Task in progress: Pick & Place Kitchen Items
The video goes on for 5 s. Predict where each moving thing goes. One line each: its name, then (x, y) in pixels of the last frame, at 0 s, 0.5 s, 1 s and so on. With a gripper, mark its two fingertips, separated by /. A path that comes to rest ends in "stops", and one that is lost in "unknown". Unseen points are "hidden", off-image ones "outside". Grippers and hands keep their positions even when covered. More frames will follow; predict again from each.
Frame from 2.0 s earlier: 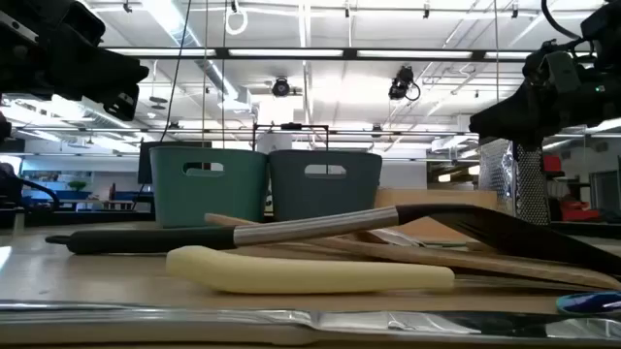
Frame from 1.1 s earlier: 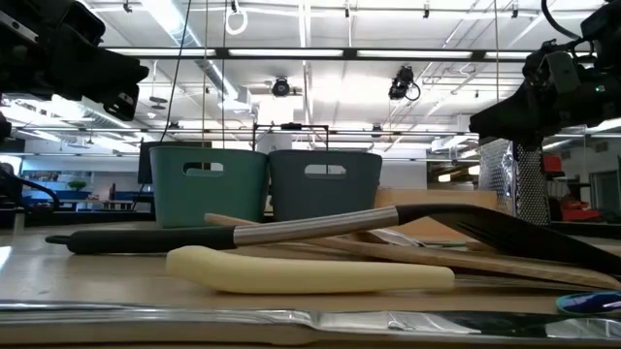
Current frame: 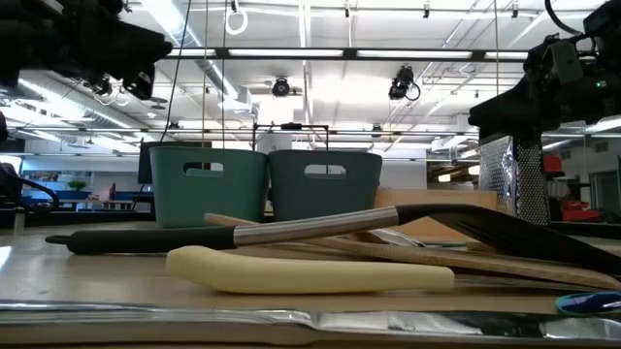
black slotted spatula with steel neck: (338, 227) (338, 227) (338, 227) (338, 227) (338, 227) (338, 227) (338, 227) (337, 225) (322, 187) (303, 19) (274, 2)
wooden slotted spatula: (412, 254) (412, 254) (412, 254) (412, 254) (412, 254) (412, 254) (412, 254) (407, 255) (381, 253) (357, 251) (357, 251)
robot's left gripper: (172, 47)/(166, 41) (190, 47)/(181, 38) (188, 109)/(179, 101) (196, 198)/(182, 198) (208, 206)/(191, 206) (205, 210)/(186, 209) (195, 247)/(176, 254) (196, 253)/(189, 257) (205, 202)/(198, 203) (247, 49)/(247, 43) (253, 21)/(257, 17)
robot's right gripper: (468, 114)/(466, 122) (468, 112)/(467, 122) (467, 98)/(465, 109) (466, 95)/(465, 106) (466, 95)/(465, 106) (466, 95)/(465, 106) (467, 96)/(465, 107) (466, 96)/(465, 107) (466, 95)/(465, 106) (471, 86)/(467, 98) (475, 71)/(469, 85)

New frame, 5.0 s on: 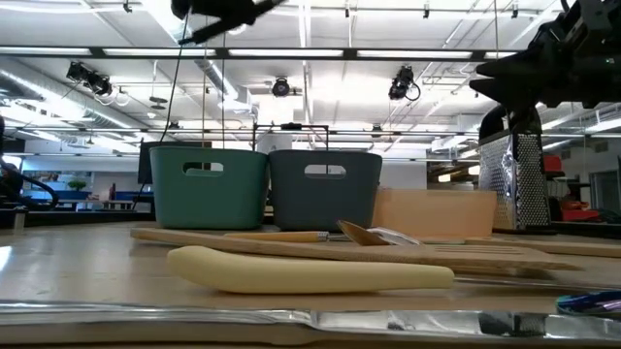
black slotted spatula with steel neck: (274, 2) (309, 17) (304, 14) (317, 12) (345, 12) (336, 11) (337, 13) (338, 16) (343, 20) (350, 21) (375, 21)
robot's left gripper: (253, 21)/(257, 17) (289, 45)/(292, 39) (285, 38)/(285, 30) (323, 34)/(323, 25) (344, 31)/(344, 22) (344, 30)/(344, 22) (345, 33)/(345, 25) (346, 36)/(346, 28) (346, 39)/(346, 31) (346, 43)/(346, 26) (342, 41)/(338, 24)
robot's right gripper: (475, 71)/(469, 85) (481, 51)/(472, 66) (462, 24)/(455, 38) (401, 19)/(402, 31) (363, 11)/(366, 22) (338, 4)/(342, 18) outside/(342, 12) outside/(316, 13) (310, 4)/(311, 9) (315, 9)/(317, 14) (363, 38)/(366, 41)

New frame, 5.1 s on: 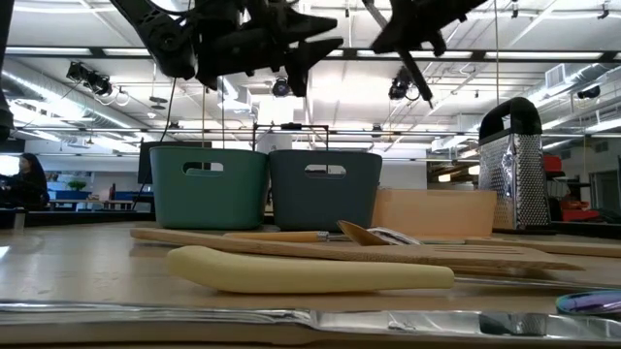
black slotted spatula with steel neck: (380, 21) (403, 71) (413, 107) (415, 134) (417, 161) (419, 187) (419, 198) stops
robot's left gripper: (340, 39)/(336, 23) (314, 33)/(312, 21) (258, 40)/(259, 31) (245, 41)/(245, 33) (245, 41)/(245, 33) (245, 41)/(245, 33) (245, 41)/(245, 33) (245, 41)/(245, 33) (244, 43)/(244, 35) (246, 75)/(246, 69) (255, 143)/(255, 142)
robot's right gripper: (371, 50)/(374, 53) (387, 99)/(391, 101) (404, 139)/(408, 140) (405, 174)/(409, 175) (406, 191)/(410, 191) (403, 193)/(418, 194) (398, 176)/(410, 179) (392, 135)/(397, 144) (402, 114)/(403, 127) (404, 90)/(401, 107) (406, 87)/(402, 104)

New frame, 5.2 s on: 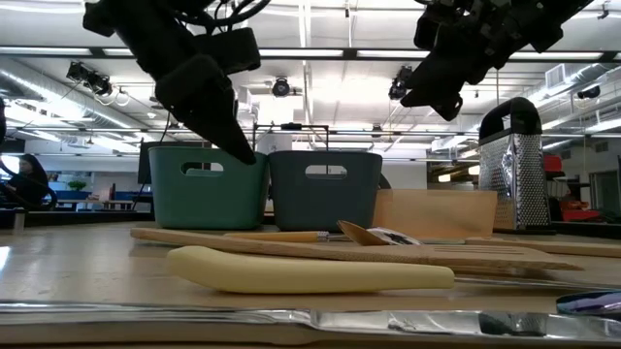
wooden slotted spatula: (357, 251) (357, 251) (357, 251) (357, 251) (357, 251) (357, 251) (357, 251) (357, 251) (363, 250) (382, 249) (397, 251)
robot's left gripper: (253, 158)/(253, 159) (247, 183)/(245, 184) (230, 177)/(227, 175) (241, 198)/(239, 199) (267, 219)/(266, 222) (270, 222)/(268, 224) (272, 217)/(270, 217) (271, 221)/(267, 223) (269, 229)/(265, 233) (279, 237)/(277, 240) (289, 239)/(287, 243)
robot's right gripper: (406, 86)/(402, 103) (405, 86)/(401, 103) (400, 77)/(395, 95) (396, 76)/(392, 93) (396, 75)/(392, 92) (398, 73)/(394, 90) (396, 75)/(392, 92) (396, 75)/(392, 92) (396, 75)/(392, 92) (398, 70)/(394, 88) (398, 70)/(394, 88)

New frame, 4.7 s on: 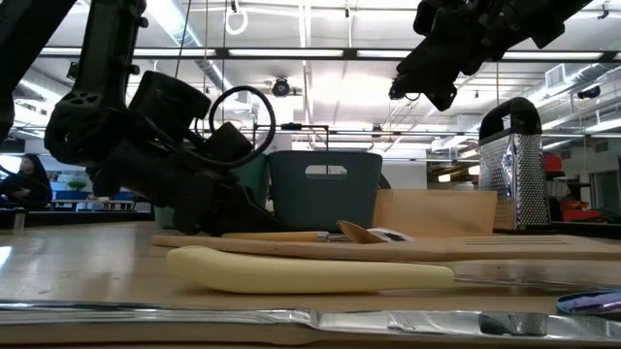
wooden slotted spatula: (392, 249) (400, 253) (408, 257) (402, 257) (396, 256) stops
fork with wooden handle: (322, 237) (329, 237) (338, 237) (351, 237) (357, 238) stops
robot's left gripper: (288, 236)/(286, 239) (289, 239)/(287, 243) (297, 243)/(296, 247) (298, 258)/(299, 261) (301, 262)/(301, 263) (301, 260)/(301, 260) (302, 258)/(302, 259) (302, 258)/(302, 259) (302, 257)/(302, 258) (303, 257)/(302, 257) (305, 252)/(304, 252)
robot's right gripper: (398, 70)/(394, 88) (398, 70)/(394, 88) (398, 70)/(394, 88) (399, 71)/(394, 89) (399, 72)/(394, 89) (412, 94)/(408, 110) (403, 177)/(402, 184) (389, 198)/(389, 203) (387, 225)/(386, 225) (387, 238)/(386, 235) (391, 241)/(389, 237)

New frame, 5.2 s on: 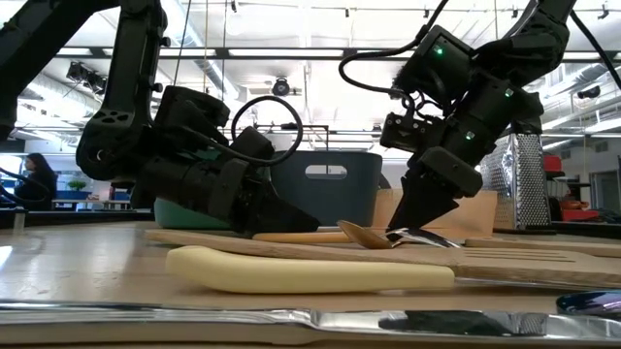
silver table knife: (355, 230) (355, 228) (355, 228) (355, 228) (354, 222) (352, 211) (349, 183) (347, 156) (356, 119) (363, 106) (371, 97)
robot's left gripper: (305, 250)/(305, 250) (306, 248)/(306, 247) (307, 246)/(306, 246) (307, 246)/(306, 245) (309, 240)/(308, 238) (312, 221)/(311, 218) (316, 187)/(316, 187) (316, 155)/(315, 154) (308, 58)/(308, 58) (284, 33)/(284, 31) (278, 21)/(278, 21)
robot's right gripper: (392, 241)/(390, 237) (393, 242)/(391, 238) (394, 242)/(392, 240) (391, 240)/(390, 239) (388, 228)/(387, 228) (384, 218)/(383, 219) (373, 165)/(373, 165) (374, 146)/(374, 146) (381, 112)/(381, 112) (381, 90)/(381, 90) (379, 93)/(379, 93)

